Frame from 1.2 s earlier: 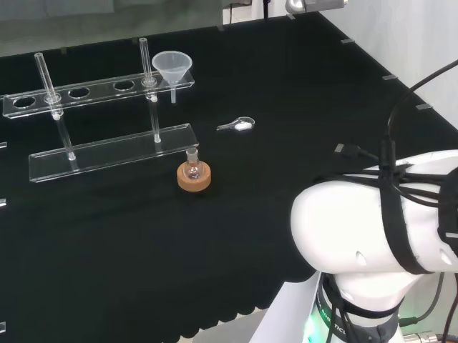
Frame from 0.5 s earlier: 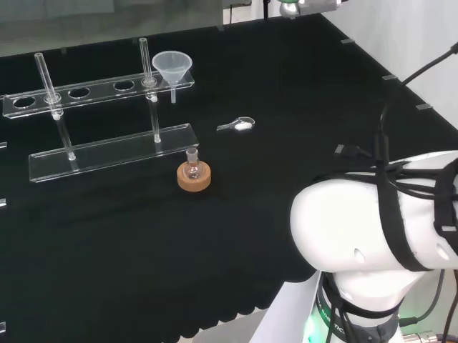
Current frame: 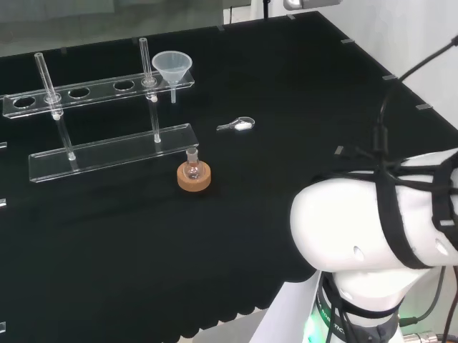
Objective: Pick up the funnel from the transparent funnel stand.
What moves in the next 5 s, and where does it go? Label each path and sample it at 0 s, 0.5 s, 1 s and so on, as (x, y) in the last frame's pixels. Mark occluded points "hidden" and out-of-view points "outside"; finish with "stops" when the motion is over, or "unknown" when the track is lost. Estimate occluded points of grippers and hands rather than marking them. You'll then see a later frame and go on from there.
robot's hand: outside outside outside outside (166, 13) (156, 31) (150, 47) (152, 55) (150, 60) (158, 56) (149, 60)

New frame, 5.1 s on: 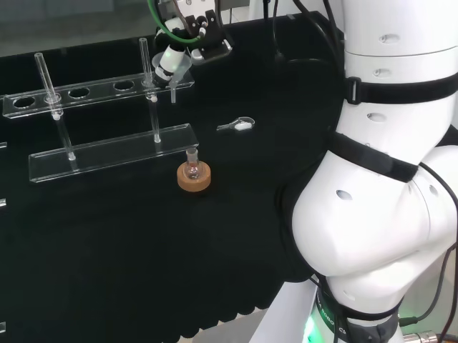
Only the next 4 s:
translucent plastic funnel: (172, 70) (172, 70) (172, 70) (173, 71) (173, 73) (172, 71) (172, 71) (171, 65) (170, 49)
robot's hand: (149, 60) (158, 60) (155, 60) (147, 63) (152, 65) (154, 60) (154, 63) (167, 66) (164, 46)

